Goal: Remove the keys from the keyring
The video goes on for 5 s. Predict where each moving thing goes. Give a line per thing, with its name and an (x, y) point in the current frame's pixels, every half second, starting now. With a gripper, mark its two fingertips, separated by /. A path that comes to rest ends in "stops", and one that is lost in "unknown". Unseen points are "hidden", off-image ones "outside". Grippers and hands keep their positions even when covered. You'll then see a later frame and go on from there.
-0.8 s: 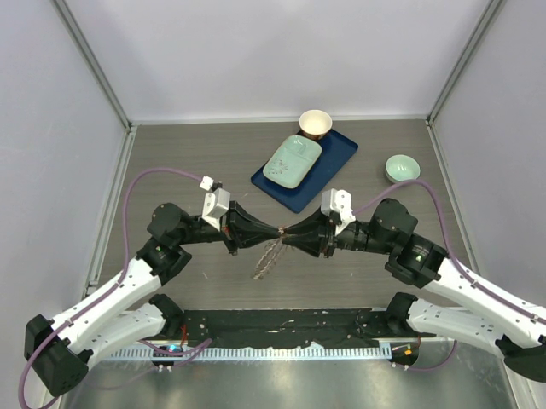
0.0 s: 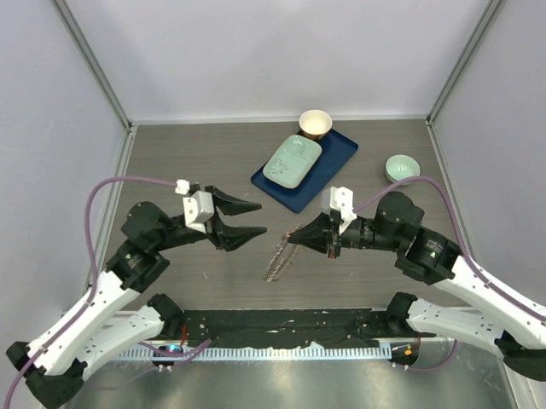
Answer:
large metal keyring with small loops: (282, 255) (275, 275) (281, 276) (284, 282) (288, 282) (281, 276) (275, 261) (277, 255) (280, 248) (283, 241) (307, 230)
key with red tag: hidden hidden hidden (276, 261) (274, 262) (273, 257) (270, 250) (277, 250) (283, 250) (290, 251) (289, 251)
robot's left gripper: (262, 207)/(267, 228) (275, 224)/(274, 246) (276, 235)/(272, 254) (281, 240)/(277, 257) (282, 247)/(279, 256) (277, 251)/(277, 251) (271, 246)/(271, 246) (270, 245)/(270, 245) (265, 229)/(267, 248) (242, 196)/(262, 222) (232, 212)/(257, 221)
robot's right gripper: (289, 236)/(289, 236) (289, 252)/(289, 252) (285, 258)/(285, 258) (284, 259)/(284, 259) (284, 259)/(284, 259) (284, 252)/(284, 252) (280, 242)/(280, 242) (278, 237)/(278, 237) (279, 231)/(279, 231) (284, 220)/(284, 220) (311, 209)/(311, 209)

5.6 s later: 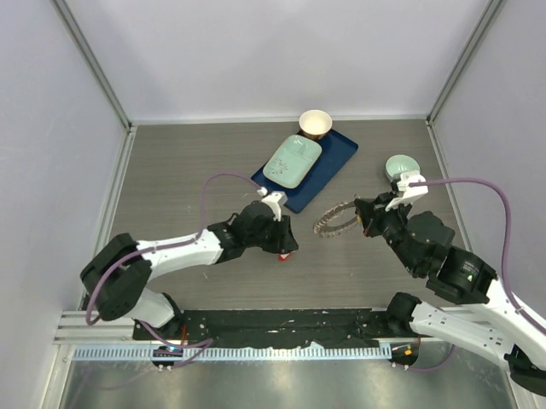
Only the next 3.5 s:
large metal keyring with small loops: (337, 219) (335, 224) (333, 229) (320, 244) (333, 237) stops
robot's left gripper: (288, 243)/(297, 245) (294, 248)/(304, 249) (276, 243)/(286, 244) (233, 236)/(246, 235) (220, 215)/(244, 217) (209, 203)/(238, 210) (195, 197)/(224, 206) (194, 197)/(222, 205)
robot's right gripper: (357, 199)/(357, 199) (361, 198)/(361, 198) (351, 208)/(351, 208) (335, 230)/(335, 230) (357, 230)/(364, 232) (348, 195)/(379, 201) (357, 185)/(388, 190) (353, 191)/(382, 195)

